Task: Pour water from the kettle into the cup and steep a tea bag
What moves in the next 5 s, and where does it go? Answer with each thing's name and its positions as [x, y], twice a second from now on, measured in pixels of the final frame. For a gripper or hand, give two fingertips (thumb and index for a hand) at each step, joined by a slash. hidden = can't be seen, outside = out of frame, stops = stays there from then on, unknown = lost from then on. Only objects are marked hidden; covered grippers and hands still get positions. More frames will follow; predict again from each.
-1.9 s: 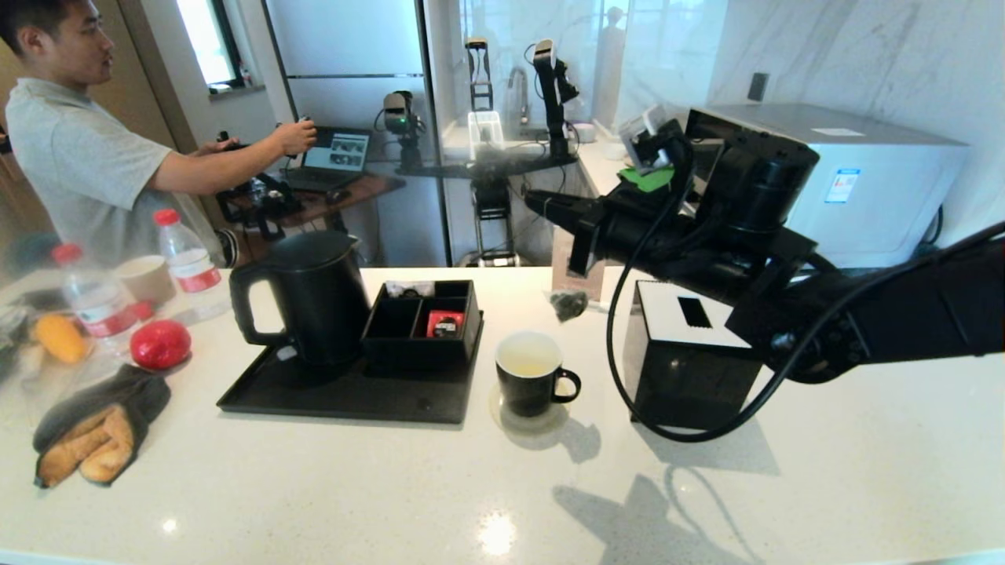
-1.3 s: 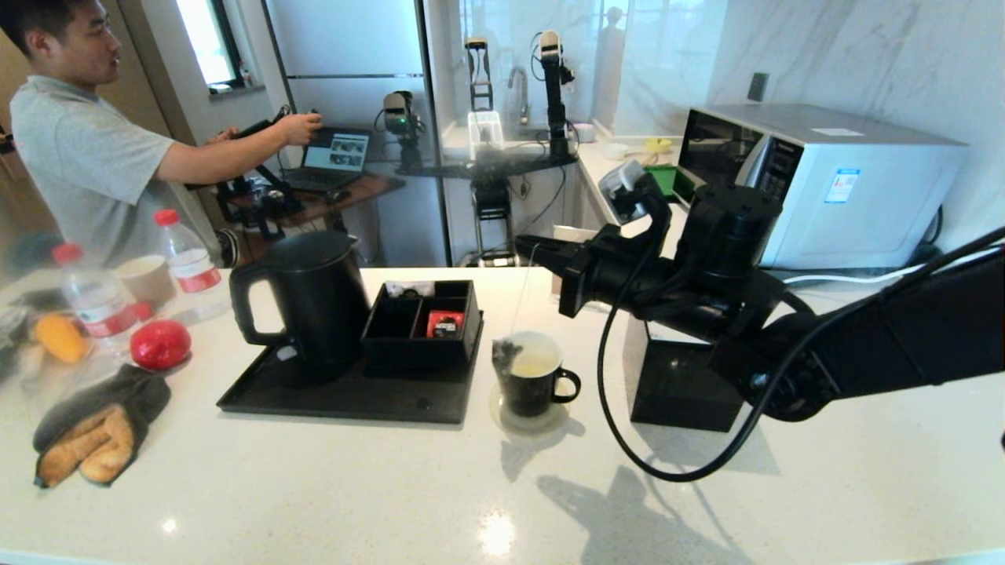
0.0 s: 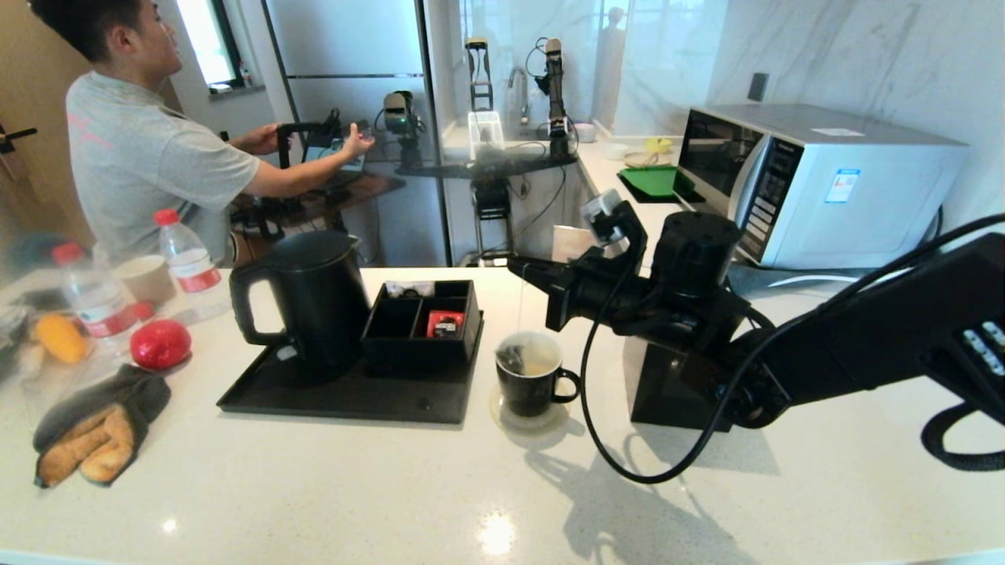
tea bag: [510, 359] [525, 383] [527, 386] [528, 384] [528, 375] [528, 357] [527, 383] [525, 372] stops
human hand on the right: [353, 126]/[374, 141] [352, 120]/[375, 130] [354, 118]/[377, 126] [357, 116]/[380, 122] [360, 113]/[383, 118] [359, 108]/[381, 113] [355, 107]/[377, 112] [354, 109]/[375, 116] [349, 104]/[368, 110] [343, 99]/[362, 104] [333, 95]/[351, 99]
human hand on the left: [265, 130]/[283, 127] [271, 130]/[289, 132] [279, 130]/[299, 137] [282, 132]/[300, 137] [283, 133]/[299, 137] [284, 133]/[300, 137] [281, 132]/[298, 136] [278, 130]/[293, 133] [271, 129]/[287, 131] [265, 128]/[280, 129] [256, 129]/[272, 128]
robot's right gripper: [511, 260]/[512, 260] [518, 302]/[519, 302] [521, 314]/[522, 313] [531, 308]/[532, 308] [528, 281]/[530, 281] [528, 259]/[529, 259] [529, 306]/[530, 306] [525, 281]/[526, 280] [523, 242]/[525, 242] [524, 245]/[526, 245] [522, 289]/[524, 289]

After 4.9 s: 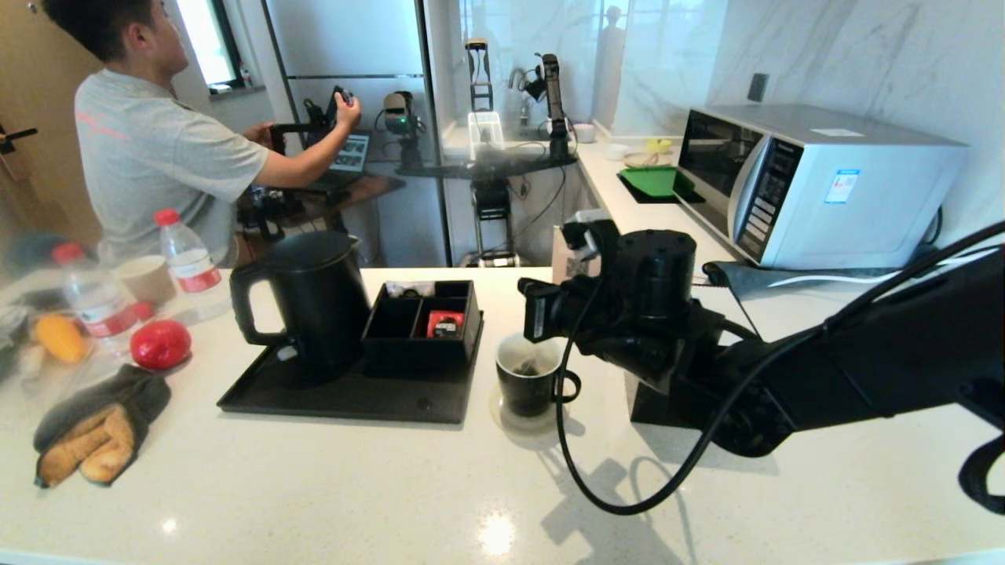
tea bag: [525, 370] [525, 374] [526, 377] [527, 356] [537, 356] [549, 362] [565, 350] [614, 317] [676, 294] [698, 297] [695, 305]
human hand on the right: [338, 94]/[356, 99] [299, 98]/[317, 102] [261, 102]/[278, 105] [248, 115]/[267, 118] [244, 126]/[270, 130] [275, 140]/[293, 148] [288, 153]/[306, 164] [260, 174]/[279, 183] [230, 188]/[248, 193] [239, 180]/[258, 181] [261, 162]/[279, 156]
human hand on the left: [259, 127]/[275, 127] [236, 139]/[250, 137] [212, 151]/[226, 146] outside outside outside outside [218, 234]/[225, 251] [211, 237]/[219, 253] [202, 240]/[212, 256] [198, 240]/[209, 256]
robot's right gripper: [523, 283]/[524, 282] [519, 313]/[521, 312] [522, 293]/[523, 293] [535, 258]/[536, 258] [547, 249]/[549, 249] [558, 253]/[559, 253] [564, 242]/[566, 242] [636, 196]/[637, 196] [713, 171]/[715, 171] [737, 184]/[738, 185] [735, 199]/[737, 199]

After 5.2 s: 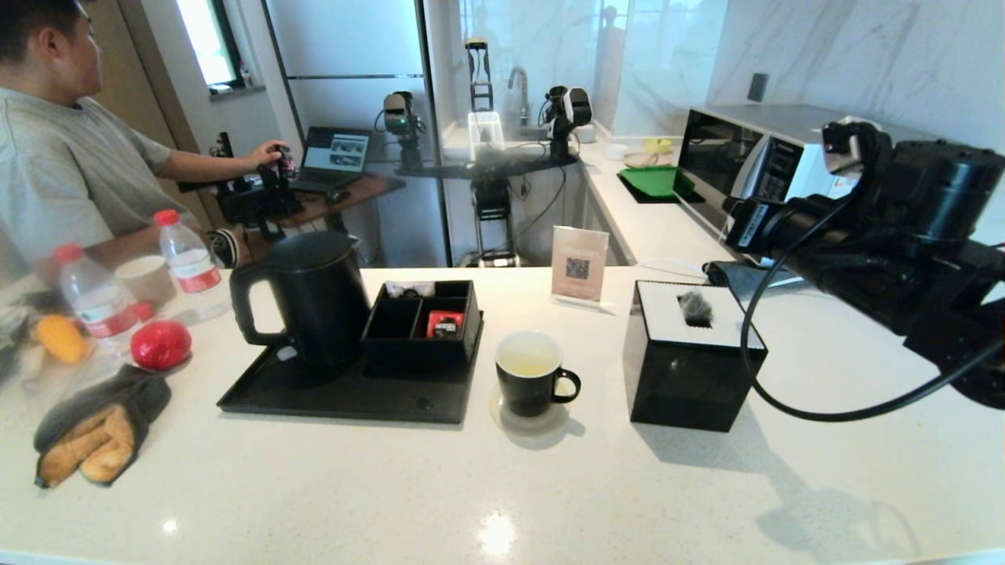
human hand on the right: [270, 155]/[287, 146] [270, 155]/[287, 146] [270, 155]/[287, 146] [264, 163]/[281, 154] [246, 184]/[264, 177] [242, 191]/[259, 186] [240, 193]/[257, 189] [232, 194]/[248, 186] [236, 224]/[252, 230] [241, 227]/[259, 238] [243, 226]/[259, 236]
human hand on the left: [196, 240]/[207, 256] [196, 240]/[207, 256] [196, 240]/[207, 256] [201, 241]/[212, 256] [213, 243]/[226, 258] [217, 245]/[229, 261] [219, 242]/[231, 260] [234, 237]/[247, 256] [243, 243]/[257, 257] [249, 244]/[266, 254] [251, 244]/[269, 253]
robot's right gripper: [728, 206]/[729, 206] [691, 219]/[692, 219] [693, 228]/[694, 228] [718, 236]/[720, 237] [721, 241]/[722, 241] [707, 238]/[747, 243] [711, 229]/[770, 238] [713, 236]/[783, 238] [720, 256]/[795, 249] [741, 275]/[820, 263] [752, 288]/[831, 275]

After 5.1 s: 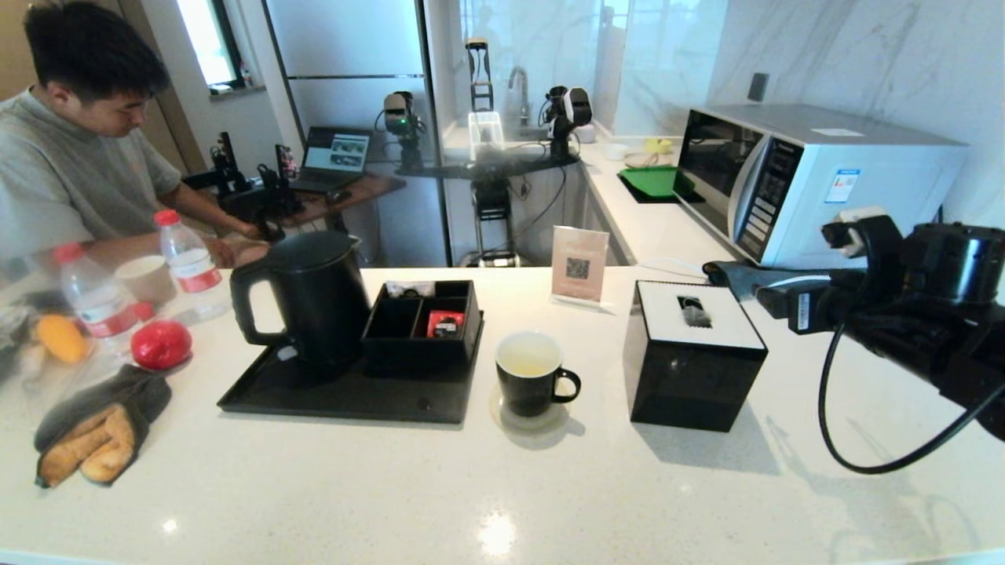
human hand on the right: [243, 228]/[259, 237] [224, 216]/[237, 224] [217, 207]/[230, 213] [215, 226]/[213, 240] [221, 228]/[215, 246] [244, 211]/[238, 232] [267, 207]/[264, 227] [284, 215]/[280, 235] [287, 193]/[288, 205] [289, 171]/[296, 174] [287, 165]/[296, 164]
human hand on the left: [251, 245]/[269, 253] [245, 251]/[263, 257] [223, 247]/[232, 260] outside outside outside outside outside outside outside outside
robot's right gripper: [757, 290]/[837, 277] [775, 315]/[856, 303] [771, 338]/[851, 323] [755, 368]/[825, 342] [753, 368]/[823, 340] [813, 335]/[862, 324] [837, 215]/[839, 215] [771, 158]/[773, 159] [699, 180]/[700, 181] [696, 237]/[697, 238] [693, 265]/[694, 267]

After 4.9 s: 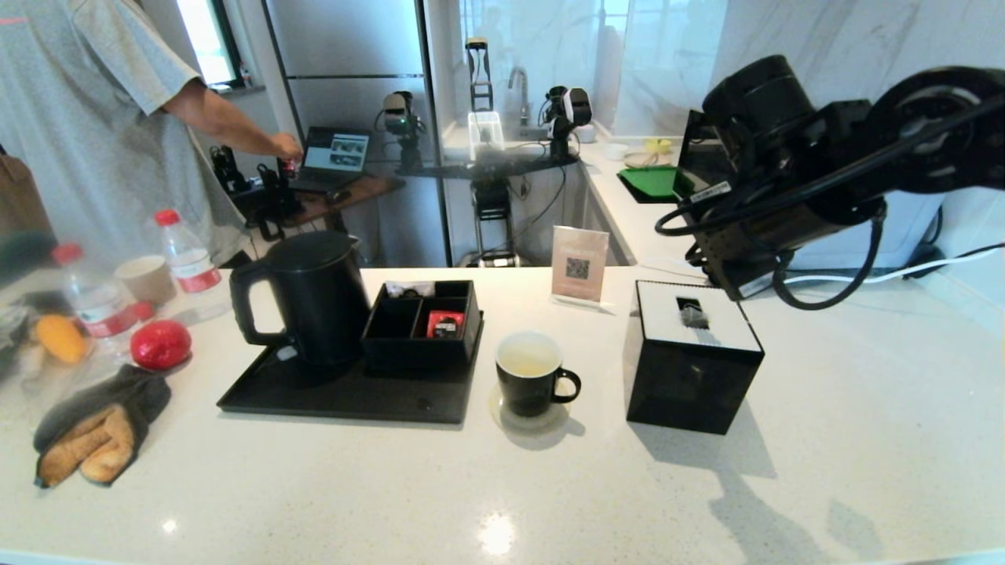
human hand on the right: [291, 155]/[301, 152] [278, 192]/[282, 197] [266, 229]/[262, 242] [270, 224]/[265, 240] [284, 191]/[284, 206] [299, 158]/[302, 172] [302, 132]/[309, 145] [312, 119]/[324, 132] [323, 109]/[342, 124] [335, 100]/[358, 116] [339, 102]/[360, 115]
robot's right gripper: [693, 256]/[694, 258] [694, 291]/[696, 292] [696, 302]/[697, 304] [693, 299]/[694, 301] [692, 294]/[693, 295] [695, 298]/[696, 299] [693, 301]/[694, 303] [691, 302]/[692, 303] [694, 290]/[695, 291] [701, 297]/[702, 299] [691, 304]/[692, 305]

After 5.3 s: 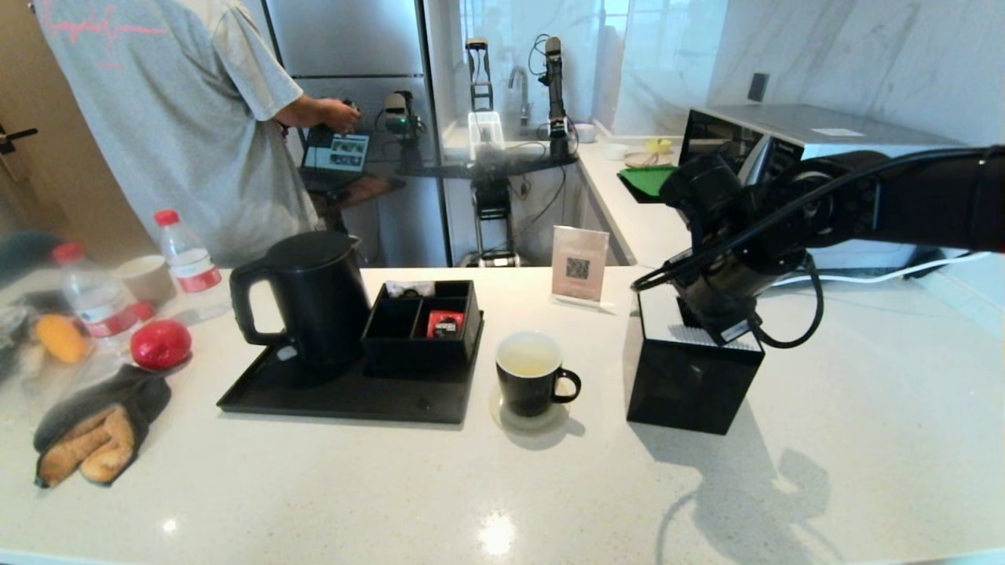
human hand on the right: [342, 104]/[360, 115] [348, 104]/[371, 119] [361, 111]/[379, 130] stops
robot's right gripper: [688, 310]/[689, 311] [690, 304]/[691, 305] [703, 280]/[704, 282] [734, 250]/[735, 252] [752, 244]/[753, 246] [804, 226]/[806, 227] [880, 237]/[882, 238] [930, 306]/[933, 306] outside outside outside

